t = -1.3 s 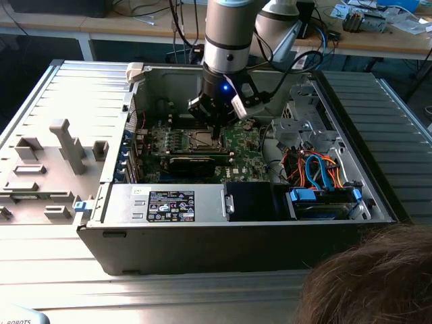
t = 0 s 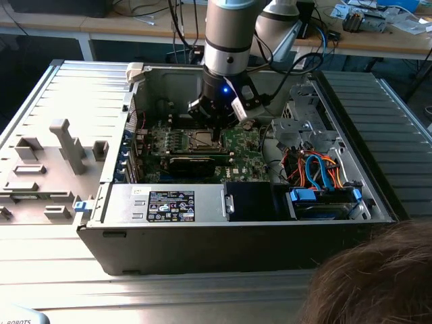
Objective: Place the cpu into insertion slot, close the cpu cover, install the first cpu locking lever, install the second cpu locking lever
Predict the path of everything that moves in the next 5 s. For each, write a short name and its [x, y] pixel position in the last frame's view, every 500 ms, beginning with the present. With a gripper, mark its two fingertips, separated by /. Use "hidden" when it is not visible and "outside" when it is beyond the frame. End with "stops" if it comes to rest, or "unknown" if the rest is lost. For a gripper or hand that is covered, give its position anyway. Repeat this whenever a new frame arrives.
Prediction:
gripper: [216, 139]/[216, 139] [216, 140]/[216, 140] [216, 141]/[216, 141] [216, 141]/[215, 141] [216, 141]/[215, 141] [215, 139]/[215, 139] [210, 141]/[209, 141] [204, 142]/[204, 142] [198, 143]/[197, 143] [196, 146]/[196, 146] [192, 150]/[191, 150]

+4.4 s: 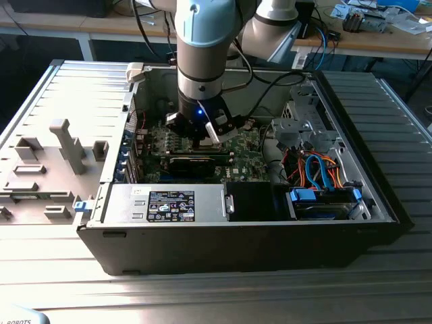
gripper: [197, 145]/[196, 145] [192, 149]/[192, 149] [189, 150]/[188, 150] [187, 149]/[186, 149] [186, 149]/[186, 149] [186, 149]/[186, 149] [186, 148]/[186, 148] [188, 147]/[188, 147] [193, 146]/[193, 146] [201, 143]/[201, 143] [204, 139]/[204, 139]

